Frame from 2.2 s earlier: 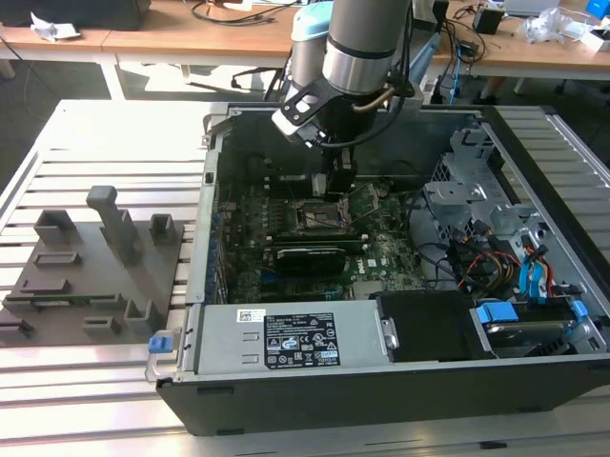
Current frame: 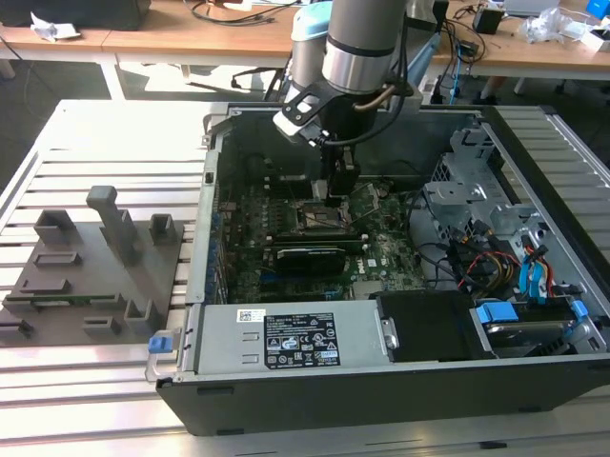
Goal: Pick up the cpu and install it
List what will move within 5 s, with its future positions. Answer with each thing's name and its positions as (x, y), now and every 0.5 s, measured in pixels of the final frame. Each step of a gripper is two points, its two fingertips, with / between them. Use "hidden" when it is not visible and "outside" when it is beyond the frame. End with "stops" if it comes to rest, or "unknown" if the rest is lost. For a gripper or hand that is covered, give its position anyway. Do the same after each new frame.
square silver CPU: (327, 190) (326, 193) (326, 195) (326, 197) (326, 199) (326, 200) (326, 202) (326, 203) stops
gripper: (331, 206)/(326, 186) (330, 207)/(326, 188) (330, 210)/(325, 190) (330, 212)/(325, 192) (329, 213)/(325, 193) (329, 214)/(325, 195) (329, 216)/(325, 196) (329, 217)/(324, 198) (328, 219)/(324, 200) stops

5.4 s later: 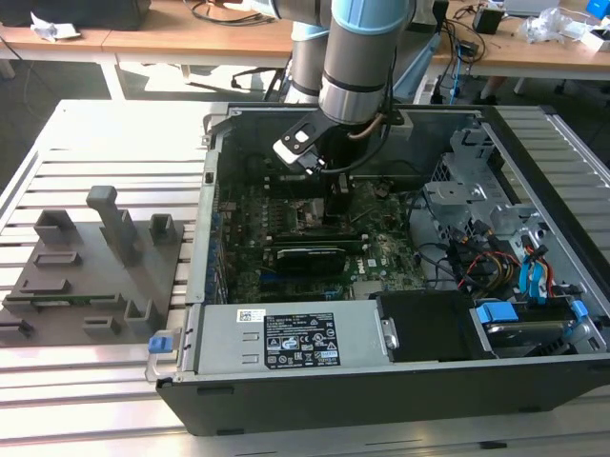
gripper: (327, 223)/(323, 203) (325, 223)/(321, 204) (324, 225)/(320, 205) (322, 226)/(319, 206) (322, 227)/(319, 208) (322, 228)/(319, 209) (322, 228)/(319, 209) (322, 229)/(319, 207) (323, 224)/(319, 201) (321, 214)/(319, 201) (319, 209)/(319, 207)

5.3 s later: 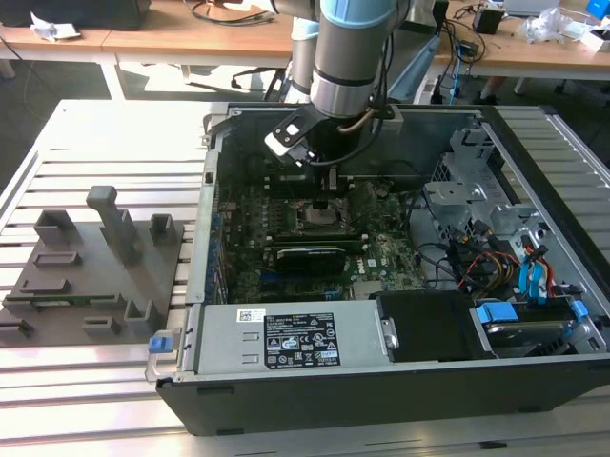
gripper: (319, 208)/(319, 208) (319, 203)/(319, 202) (320, 197)/(320, 197) (321, 191)/(321, 191) (321, 186)/(321, 186) (322, 181)/(322, 181) (323, 177)/(322, 176) (323, 170)/(323, 170) (324, 165)/(324, 164) stops

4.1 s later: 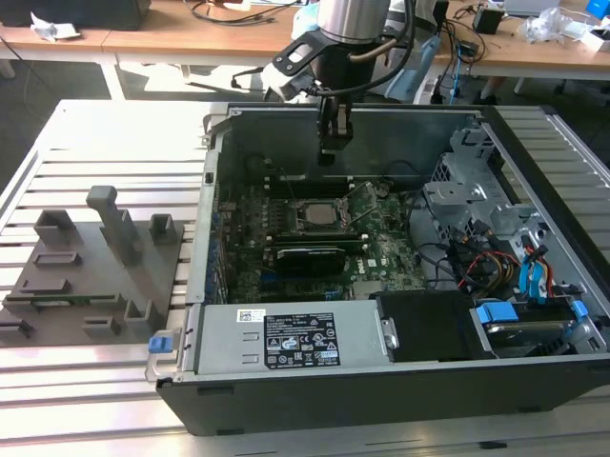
gripper: (324, 165)/(324, 164) (324, 165)/(324, 164) (324, 165)/(324, 164) (324, 165)/(324, 164) (328, 165)/(328, 164) (337, 165)/(337, 164) (347, 164)/(347, 164) (353, 164)/(353, 164) (362, 164)/(362, 164) (374, 164)/(373, 164) (382, 164)/(382, 164)

